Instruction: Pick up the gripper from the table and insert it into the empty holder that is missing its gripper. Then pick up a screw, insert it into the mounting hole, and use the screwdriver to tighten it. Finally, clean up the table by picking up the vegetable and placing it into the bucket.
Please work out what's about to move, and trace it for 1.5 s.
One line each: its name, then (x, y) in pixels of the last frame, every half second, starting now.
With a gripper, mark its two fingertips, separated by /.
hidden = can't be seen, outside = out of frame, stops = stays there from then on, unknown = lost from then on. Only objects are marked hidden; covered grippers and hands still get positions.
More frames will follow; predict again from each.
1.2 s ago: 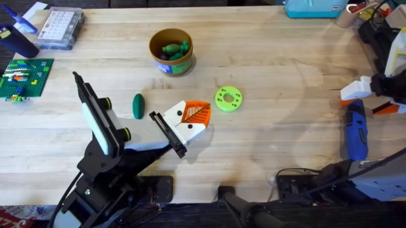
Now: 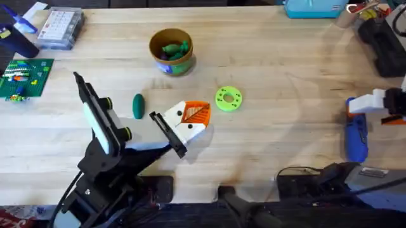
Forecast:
right gripper: (348, 115)/(382, 124) (339, 117)/(371, 124) (339, 116)/(365, 124) (342, 116)/(363, 123)

